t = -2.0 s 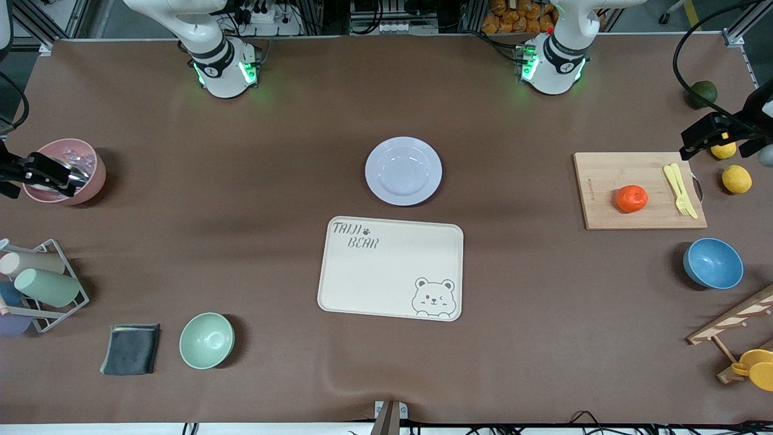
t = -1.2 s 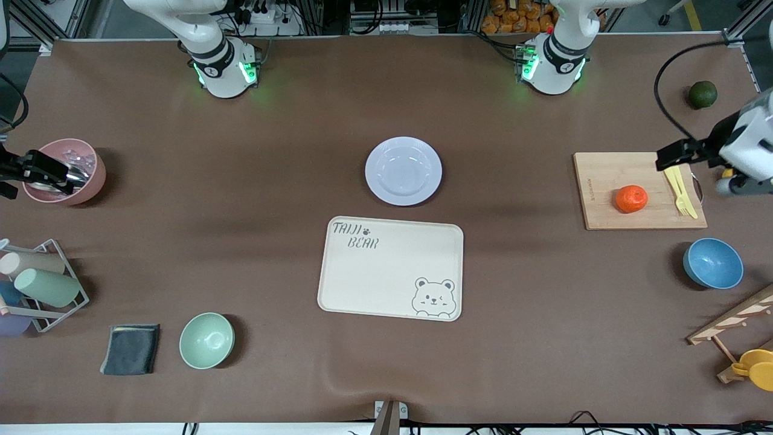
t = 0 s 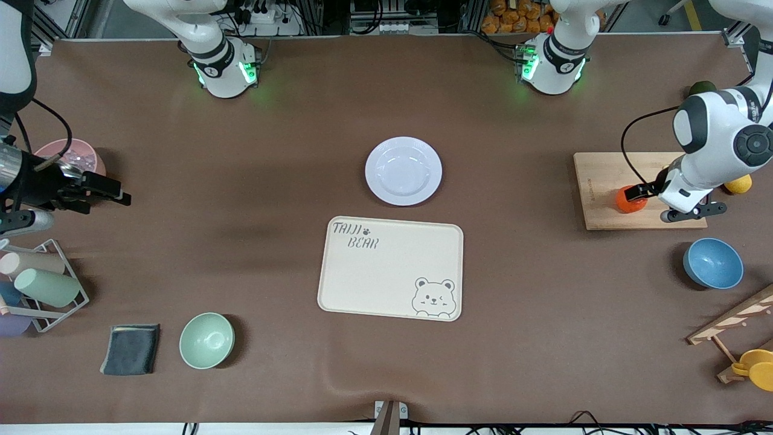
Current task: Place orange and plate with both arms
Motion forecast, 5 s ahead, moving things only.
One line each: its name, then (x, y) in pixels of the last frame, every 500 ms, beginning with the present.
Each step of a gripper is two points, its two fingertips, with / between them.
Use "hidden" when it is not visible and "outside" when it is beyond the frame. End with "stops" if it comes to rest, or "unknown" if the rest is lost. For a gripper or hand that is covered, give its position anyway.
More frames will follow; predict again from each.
orange: (630, 198) (630, 198) (630, 198) (631, 199) (634, 202) (586, 200) (530, 194) (446, 170) (405, 172) hidden (400, 175)
robot's left gripper: (630, 199)/(663, 192) (627, 199)/(659, 193) (622, 200)/(653, 194) (618, 202)/(648, 197) (624, 207)/(647, 202) (595, 212)/(620, 209) (514, 197)/(540, 195) (435, 178)/(458, 171) (395, 178)/(415, 168) (389, 186)/(414, 172) (407, 201)/(437, 185)
robot's right gripper: (91, 209)/(129, 201) (126, 204)/(157, 196) (155, 201)/(182, 193) (175, 207)/(198, 200) (213, 199)/(229, 196) (226, 203)/(241, 200) (257, 202)/(268, 197) (283, 201)/(293, 193) (305, 202)/(314, 193) (324, 198)/(334, 189) (338, 196)/(347, 187)

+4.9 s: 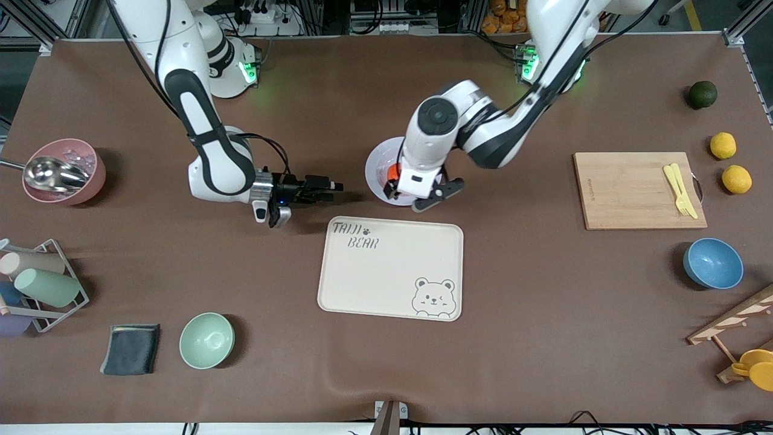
orange: (400, 175) (400, 175) (400, 175) (400, 175) (400, 175) (401, 176) (408, 178) (414, 182) (418, 207) (406, 258) (404, 266)
white round plate: (403, 170) (403, 170) (403, 170) (403, 170) (403, 170) (404, 171) (408, 171) (412, 173) (414, 196) (404, 245) (401, 254)
robot's left gripper: (396, 196)/(425, 181) (494, 228)/(531, 213) (599, 227)/(641, 215) (630, 198)/(676, 187) (655, 184)/(702, 176) (651, 181)/(699, 173) (655, 181)/(702, 173) (653, 178)/(701, 170) (656, 177)/(704, 169) (653, 176)/(701, 168) (647, 175)/(695, 168)
robot's right gripper: (334, 197)/(343, 188) (342, 192)/(350, 185) (350, 188)/(358, 182) (362, 186)/(369, 181) (368, 184)/(374, 179) (372, 182)/(377, 178) (379, 179)/(380, 178) (385, 179)/(385, 178) (383, 192)/(384, 191) (364, 254)/(365, 254) (369, 254)/(369, 254)

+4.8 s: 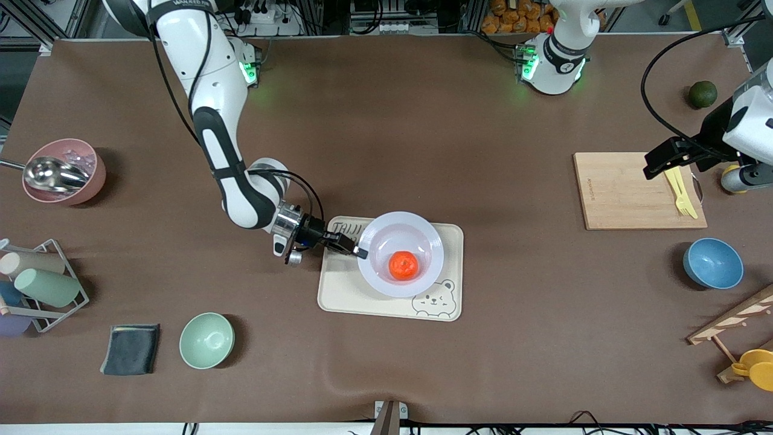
robot's left gripper: (648, 175)/(696, 168) (645, 175)/(693, 168) (645, 175)/(693, 168) (644, 175)/(692, 168) (647, 174)/(696, 166) (644, 168)/(693, 160) (648, 161)/(697, 154) (643, 159)/(693, 152) (648, 155)/(699, 148) stops
robot's right gripper: (367, 256)/(367, 256) (370, 255)/(370, 255) (371, 258)/(373, 257) (363, 259)/(369, 257) (353, 260)/(360, 259) (321, 257)/(330, 257) (241, 258)/(254, 256) (168, 259)/(187, 253) (93, 239)/(125, 232) (24, 191)/(69, 186) (49, 199)/(93, 196)

